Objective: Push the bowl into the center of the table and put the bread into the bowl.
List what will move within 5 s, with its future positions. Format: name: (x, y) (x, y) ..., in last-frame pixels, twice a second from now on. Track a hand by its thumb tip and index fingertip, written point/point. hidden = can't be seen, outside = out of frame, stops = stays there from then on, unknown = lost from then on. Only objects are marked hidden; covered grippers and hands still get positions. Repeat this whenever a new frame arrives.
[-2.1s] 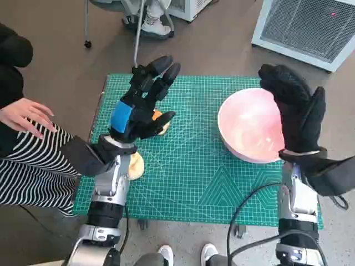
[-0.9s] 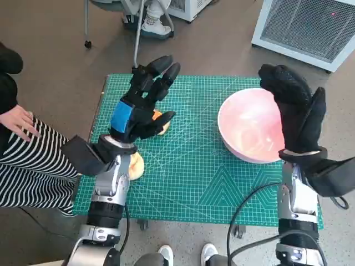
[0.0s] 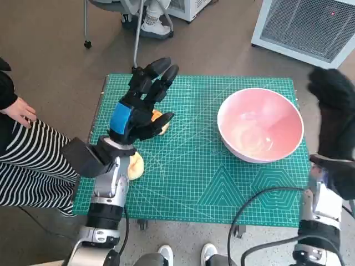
pink bowl: (260, 126) (260, 126) (260, 126) (257, 125) (234, 126) (220, 127) (211, 129) stops
left robot hand: (173, 114)/(170, 59) (172, 113)/(169, 59) (174, 113)/(170, 59) (172, 115)/(168, 61) (169, 116)/(164, 63) (164, 117)/(158, 64) (163, 118)/(156, 66) (165, 117)/(158, 65) (175, 117)/(169, 63) (185, 116)/(184, 57) (183, 119)/(189, 60)
right robot hand: (354, 94)/(327, 70) (354, 105)/(347, 88) (354, 114)/(337, 101) (339, 111)/(312, 103) (316, 100)/(288, 93) (304, 91)/(275, 84) (293, 85)/(264, 79) (297, 82)/(266, 75) (305, 77)/(272, 64) (310, 85)/(269, 67) (309, 88)/(266, 68)
human hand: (18, 121)/(30, 127) (16, 120)/(27, 127) (16, 116)/(27, 122) (16, 116)/(27, 121) (17, 115)/(28, 119) (17, 115)/(28, 119) (16, 116)/(28, 120) (17, 115)/(29, 119) (17, 115)/(29, 119) (16, 116)/(28, 120) (16, 117)/(27, 121)

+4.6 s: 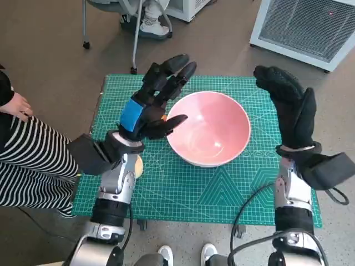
left robot hand: (187, 116)/(187, 56) (182, 119)/(189, 60) (161, 118)/(174, 63) (138, 117)/(155, 63) (136, 121)/(156, 72) (138, 125)/(160, 83) (136, 130)/(158, 94) (131, 134)/(152, 103) (132, 134)/(152, 106) (133, 134)/(152, 109) (134, 134)/(152, 111)
right robot hand: (311, 88)/(268, 68) (309, 89)/(265, 68) (309, 89)/(264, 69) (310, 89)/(265, 68) (310, 88)/(265, 68) (309, 88)/(265, 67) (309, 89)/(265, 68) (309, 92)/(265, 70) (307, 92)/(263, 71) (305, 93)/(262, 72) (303, 94)/(260, 73)
human hand: (16, 116)/(27, 121) (15, 117)/(26, 121) (15, 117)/(26, 122) (17, 113)/(29, 117) (17, 113)/(29, 117) (17, 115)/(29, 118) (17, 115)/(30, 118) (12, 128)/(22, 129) (4, 145)/(11, 144) outside outside

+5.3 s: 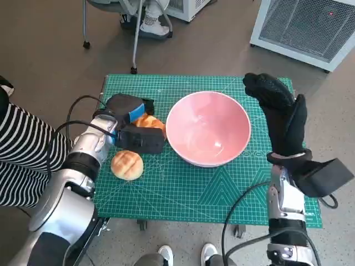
oblong golden bread: (148, 124) (144, 122) (141, 114) (136, 113) hidden hidden (136, 113) stops
left robot hand: (135, 134)/(152, 112) (131, 129)/(145, 110) (125, 107)/(138, 93) (135, 74)/(147, 64) (154, 66)/(170, 57) (163, 77)/(180, 66) (144, 95)/(171, 58) (136, 109)/(160, 63) (135, 124)/(150, 81) (135, 130)/(148, 91) (134, 132)/(149, 97)
right robot hand: (302, 95)/(259, 74) (302, 95)/(259, 75) (300, 93)/(258, 74) (298, 91)/(256, 72) (298, 91)/(256, 72) (299, 91)/(257, 73) (301, 92)/(259, 73) (299, 94)/(259, 75) (299, 96)/(260, 77) (300, 99)/(260, 79) (302, 102)/(262, 82)

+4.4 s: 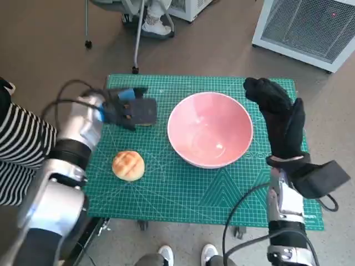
oblong golden bread: (136, 113) (135, 115) (135, 116) (135, 117) (135, 119) (135, 119) (135, 119) (137, 113) (144, 98) (162, 93) (180, 89)
left robot hand: (135, 130)/(148, 89) (134, 131)/(149, 96) (133, 133)/(149, 103) (132, 133)/(150, 108) (132, 132)/(149, 111) (132, 132)/(149, 111) (132, 131)/(149, 112) (134, 126)/(150, 106) (143, 110)/(156, 88) (160, 105)/(176, 84) (177, 100)/(196, 79)
right robot hand: (300, 98)/(260, 79) (302, 101)/(262, 81) (304, 104)/(264, 84) (306, 106)/(266, 86) (307, 106)/(267, 86) (306, 105)/(266, 85) (305, 103)/(265, 84) (304, 100)/(264, 81) (302, 98)/(263, 80) stops

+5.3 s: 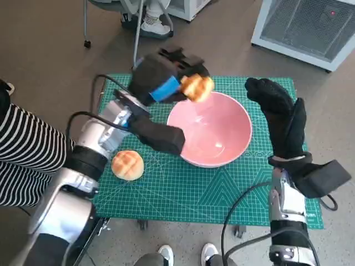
oblong golden bread: (191, 86) (207, 106) (209, 122) (208, 136) (208, 139) stops
round bread bun: (128, 165) (128, 165) (128, 165) (128, 165) (128, 165) (128, 165) (128, 165) (128, 165) (128, 164) (131, 161) (131, 154)
left robot hand: (187, 98)/(207, 76) (200, 115)/(223, 98) (200, 130)/(227, 105) (196, 145)/(227, 109) (171, 150)/(202, 109) (142, 153)/(171, 106) (113, 156)/(139, 104) (117, 170)/(146, 125) (121, 180)/(152, 142) (125, 178)/(156, 144) (124, 169)/(150, 146)
right robot hand: (301, 98)/(261, 79) (303, 104)/(263, 84) (306, 106)/(266, 86) (307, 108)/(268, 87) (307, 108)/(268, 87) (305, 107)/(266, 87) (304, 107)/(265, 88) (303, 106)/(264, 87) (303, 105)/(264, 87) (308, 106)/(269, 87) (310, 107)/(270, 87)
human hand: outside outside outside outside outside outside (6, 133)/(19, 131) (10, 126)/(23, 127) (14, 120)/(26, 124) (14, 120)/(27, 124) (12, 121)/(23, 124)

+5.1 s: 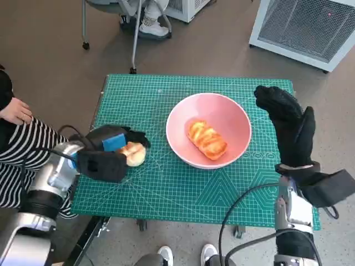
round bread bun: (130, 152) (129, 132) (160, 117) (199, 124) (205, 141) (197, 147) stops
left robot hand: (123, 167)/(149, 146) (125, 147)/(150, 124) (155, 134)/(182, 109) (193, 139)/(221, 117) (197, 152)/(230, 132) (200, 154)/(235, 114) (195, 140)/(217, 84) (169, 117)/(177, 49) (153, 104)/(155, 29) (155, 103)/(161, 31) (156, 103)/(166, 33)
right robot hand: (310, 107)/(271, 87) (308, 106)/(269, 87) (307, 107)/(269, 88) (310, 108)/(270, 89) (314, 114)/(274, 93) (321, 116)/(279, 94) (326, 114)/(282, 89) (334, 105)/(285, 77) (339, 98)/(287, 68) (341, 91)/(287, 61) (342, 84)/(287, 54)
human hand: (11, 121)/(23, 124) (14, 118)/(26, 121) (14, 118)/(27, 121) (14, 120)/(27, 122) (16, 121)/(28, 124) (17, 121)/(30, 122) (16, 121)/(27, 122) (18, 121)/(30, 121) (19, 121)/(30, 120) (17, 120)/(28, 121) (16, 120)/(27, 122)

